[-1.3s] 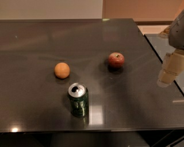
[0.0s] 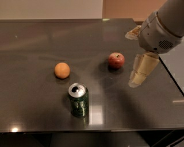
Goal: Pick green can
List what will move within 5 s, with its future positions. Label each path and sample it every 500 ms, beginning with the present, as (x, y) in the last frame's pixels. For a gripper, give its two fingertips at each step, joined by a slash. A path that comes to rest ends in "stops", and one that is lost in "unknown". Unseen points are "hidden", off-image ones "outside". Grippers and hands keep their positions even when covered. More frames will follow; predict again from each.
green can: (78, 100) (78, 100) (78, 100) (78, 100) (78, 100) (78, 100) (78, 100) (78, 100) (82, 95) (89, 86) (96, 76)
robot gripper: (126, 36)/(133, 86) (107, 45)/(118, 95) (92, 54)/(106, 105) (81, 62)/(98, 114) (72, 67)/(92, 120) (69, 71)/(89, 122) (68, 78)/(84, 121) (68, 84)/(78, 111) (72, 80)/(79, 103) (79, 70)/(85, 93) (87, 59)/(92, 82)

